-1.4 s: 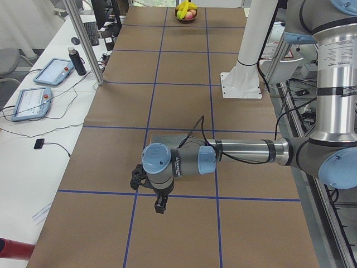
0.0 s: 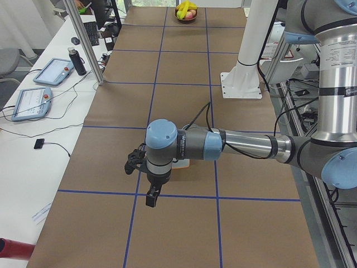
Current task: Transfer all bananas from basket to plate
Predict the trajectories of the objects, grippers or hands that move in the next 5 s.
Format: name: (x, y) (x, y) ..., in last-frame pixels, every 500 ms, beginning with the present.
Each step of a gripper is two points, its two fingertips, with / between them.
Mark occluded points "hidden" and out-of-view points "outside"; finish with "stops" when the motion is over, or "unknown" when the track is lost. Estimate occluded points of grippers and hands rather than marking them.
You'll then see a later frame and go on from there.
yellow banana: (184, 9) (184, 9) (184, 9) (184, 9) (183, 10) (181, 10) (176, 9) (169, 10) (162, 21) (156, 33) (158, 46)
robot's left gripper: (153, 205)/(162, 185) (145, 199)/(156, 180) (145, 200)/(156, 180) (145, 199)/(156, 180) (145, 199)/(156, 180) (148, 201)/(159, 182) (148, 201)/(159, 182) (145, 197)/(157, 178) (137, 186)/(150, 169) (135, 168)/(146, 149) (137, 141)/(146, 122)
robot's right gripper: outside outside (186, 1)/outside (191, 5)/(184, 2) (192, 7)/(186, 4) (188, 8)/(185, 6) (185, 7)/(181, 5) (175, 9)/(172, 7) (167, 22)/(164, 20) (165, 36)/(162, 34) (167, 51)/(165, 49)

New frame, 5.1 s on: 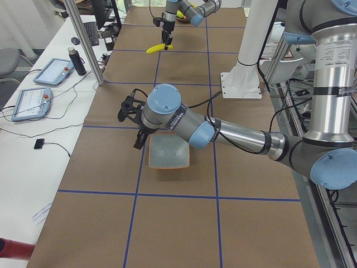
yellow banana: (158, 48) (157, 58) (156, 67) hidden hidden hidden (157, 72) (156, 74) (156, 77) (156, 83) (159, 102)
robot's left gripper: (137, 137)/(145, 117) (143, 114)/(143, 96) (142, 100)/(141, 84) (145, 87)/(144, 72) (148, 84)/(147, 70) (151, 82)/(151, 67) (153, 81)/(153, 67) (153, 78)/(153, 72) (153, 79)/(153, 73) (151, 86)/(151, 81) (150, 107)/(150, 101)
robot's right gripper: (167, 54)/(165, 51) (166, 66)/(164, 62) (162, 75)/(160, 72) (165, 79)/(163, 75) (167, 80)/(165, 76) (168, 80)/(165, 76) (167, 79)/(165, 75) (167, 79)/(165, 76) (168, 79)/(164, 73) (168, 67)/(164, 62) (164, 55)/(161, 50)

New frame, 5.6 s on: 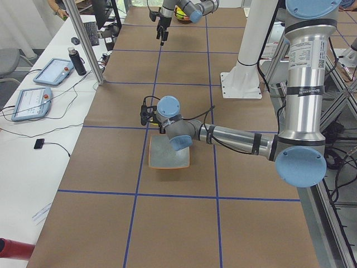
yellow banana: (162, 126) (165, 133) (167, 141) (168, 146) hidden hidden hidden (171, 152) stops
robot's left gripper: (160, 126)/(160, 120) (167, 134)/(167, 128) (162, 140)/(161, 133) (161, 144)/(160, 136) (160, 145)/(160, 133) (158, 143)/(157, 129) (154, 140)/(154, 122) (145, 140)/(147, 122) (133, 153)/(140, 136) (132, 152)/(140, 136) (132, 151)/(140, 134)
robot's right gripper: (162, 45)/(158, 39) (161, 42)/(157, 36) (161, 41)/(157, 35) (161, 41)/(157, 35) (161, 41)/(157, 35) (160, 41)/(156, 35) (161, 31)/(156, 25) (166, 16)/(161, 10) (174, 8)/(169, 3) (181, 7)/(178, 2) (182, 8)/(181, 2)

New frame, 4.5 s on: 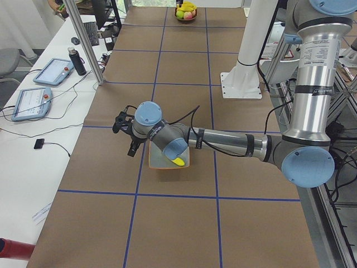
yellow banana: (186, 8) (186, 8) (186, 8) (185, 8) (184, 8) (182, 8) (179, 5) (171, 8) (162, 11) (155, 28) (151, 45)
robot's left gripper: (132, 152)/(140, 135) (132, 151)/(140, 134) (132, 149)/(140, 133) (132, 149)/(140, 132) (133, 147)/(141, 131) (134, 149)/(142, 133) (135, 150)/(143, 133) (137, 152)/(145, 135) (136, 146)/(144, 130) (136, 133)/(144, 117) (136, 110)/(139, 94)
robot's right gripper: (181, 7)/(178, 2) (182, 8)/(181, 2) (184, 10)/(183, 4) (187, 12)/(186, 6) (187, 11)/(186, 8) (186, 10)/(185, 7) (182, 6)/(181, 3) (174, 3)/outside (164, 12)/(163, 9) (155, 31)/(154, 29) (152, 45)/(153, 43)

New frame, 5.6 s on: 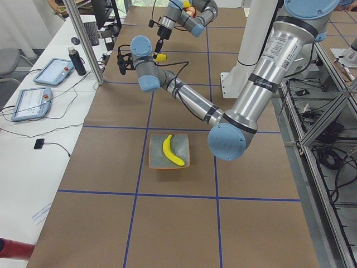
yellow banana: (154, 59) (156, 61) (156, 62) (156, 61) (156, 61) (156, 61) (157, 61) (157, 62) (156, 64) (155, 78) (153, 107)
robot's left gripper: (142, 82)/(139, 66) (144, 77)/(140, 61) (149, 73)/(144, 58) (155, 71)/(150, 57) (155, 70)/(150, 56) (155, 69)/(150, 56) (155, 68)/(151, 57) (154, 66)/(152, 59) (154, 68)/(151, 61) (152, 84)/(151, 77) (153, 114)/(153, 106)
robot's right gripper: (154, 58)/(155, 57) (159, 61)/(159, 61) (161, 59)/(160, 60) (161, 57)/(160, 58) (161, 58)/(161, 59) (162, 58)/(161, 59) (162, 57)/(161, 59) (162, 57)/(161, 59) (162, 53)/(161, 55) (162, 51)/(161, 52) (160, 49)/(159, 45)

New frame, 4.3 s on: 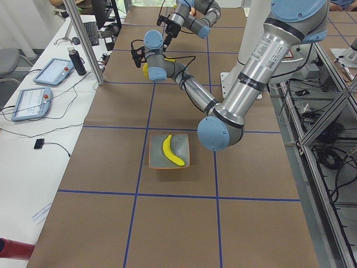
yellow banana: (156, 64) (154, 93) (152, 121) (152, 139) (156, 147) (160, 152) (164, 151) stops
robot's left gripper: (153, 73)/(151, 66) (153, 100)/(152, 92) (151, 127)/(153, 120) (147, 144)/(151, 138) (153, 146)/(157, 141) (153, 148)/(160, 140) (151, 149)/(161, 137) (150, 147)/(160, 136) (150, 146)/(159, 135) (150, 145)/(159, 134) (149, 143)/(159, 132)
robot's right gripper: (163, 51)/(162, 53) (161, 50)/(160, 49) (160, 43)/(158, 39) (160, 28)/(157, 24) (160, 21)/(157, 17) (160, 20)/(157, 16) (161, 20)/(158, 16) (167, 11)/(164, 8) (172, 7)/(167, 2) (179, 6)/outside (184, 7)/outside

